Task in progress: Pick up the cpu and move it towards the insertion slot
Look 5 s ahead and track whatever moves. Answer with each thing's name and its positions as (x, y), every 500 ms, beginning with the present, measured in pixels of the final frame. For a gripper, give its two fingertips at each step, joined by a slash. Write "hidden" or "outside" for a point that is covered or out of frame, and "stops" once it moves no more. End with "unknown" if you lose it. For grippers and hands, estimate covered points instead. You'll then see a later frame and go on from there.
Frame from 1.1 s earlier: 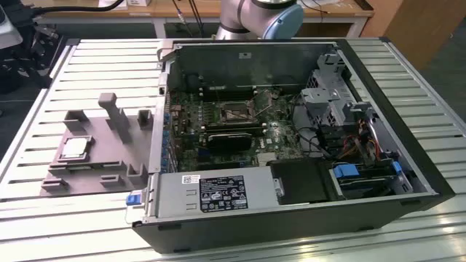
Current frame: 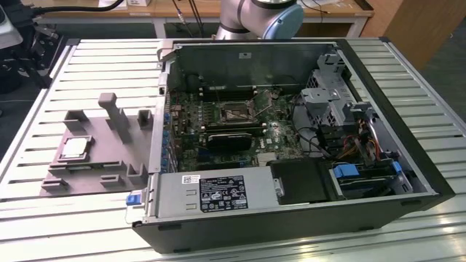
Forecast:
gripper: (50, 88)/(50, 88) (51, 91)/(51, 91) (52, 96)/(52, 96) (53, 101)/(53, 101) (55, 105)/(55, 105) (58, 110)/(58, 110) (59, 114)/(59, 114) (60, 117)/(60, 117) (61, 122)/(61, 122) (62, 126)/(62, 126) (63, 129)/(63, 129)

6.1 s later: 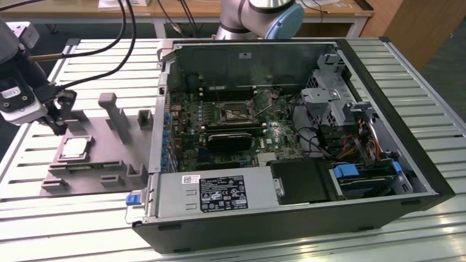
gripper: (66, 134)/(66, 134) (68, 136)/(68, 136) (70, 138)/(70, 138) (71, 140)/(71, 140) (72, 141)/(72, 141) (73, 142)/(73, 142) (73, 143)/(73, 143) (74, 145)/(74, 145) (76, 147)/(75, 147) stops

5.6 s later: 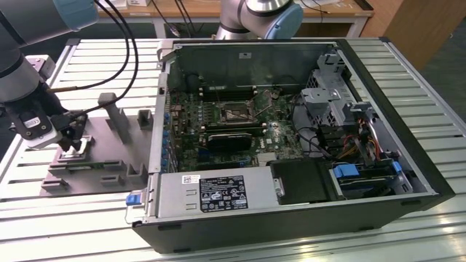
gripper: (80, 149)/(74, 149) (84, 148)/(69, 149) (88, 147)/(64, 149) stops

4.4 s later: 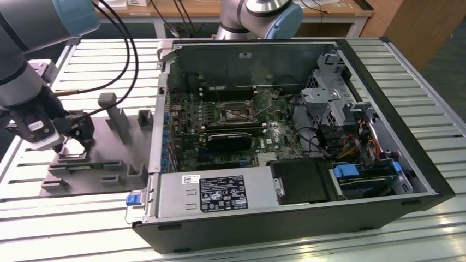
silver square CPU: (75, 147) (75, 147) (75, 147) (75, 147) (75, 147) (75, 147) (74, 146) (73, 144) (71, 141) (68, 139) (66, 136)
gripper: (91, 148)/(64, 150) (91, 149)/(65, 150) (92, 149)/(65, 151) (92, 149)/(65, 151) (89, 149)/(68, 151) (89, 150)/(68, 151) (89, 149)/(68, 150) (87, 147)/(66, 148) (85, 145)/(64, 146) (84, 142)/(62, 143) (82, 139)/(59, 141)

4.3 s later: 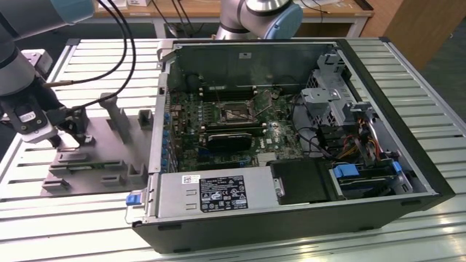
silver square CPU: (69, 140) (67, 137) (65, 134) (63, 131) (60, 128) (58, 125) (56, 122) (53, 119) (51, 116) (48, 112) (46, 108)
gripper: (84, 143)/(63, 145) (82, 140)/(60, 142) (80, 138)/(58, 139) (78, 135)/(55, 136) (76, 132)/(53, 133) (74, 128)/(51, 130) (73, 125)/(49, 127) (71, 122)/(46, 124) (69, 119)/(44, 121) (66, 116)/(41, 118) (64, 112)/(38, 114)

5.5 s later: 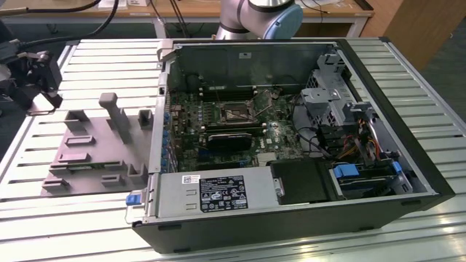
silver square CPU: (42, 104) (38, 98) (33, 92) (28, 86) (23, 81) (20, 77) (20, 77) (28, 76) (38, 75) (50, 75) (62, 74)
gripper: (61, 108)/(35, 109) (57, 102)/(30, 104) (52, 95)/(25, 97) (48, 90)/(20, 92) (45, 84)/(15, 86) (42, 81)/(13, 83) (43, 81)/(14, 83) (50, 81)/(21, 83) (61, 80)/(32, 83) (72, 80)/(43, 82) (85, 80)/(56, 82)

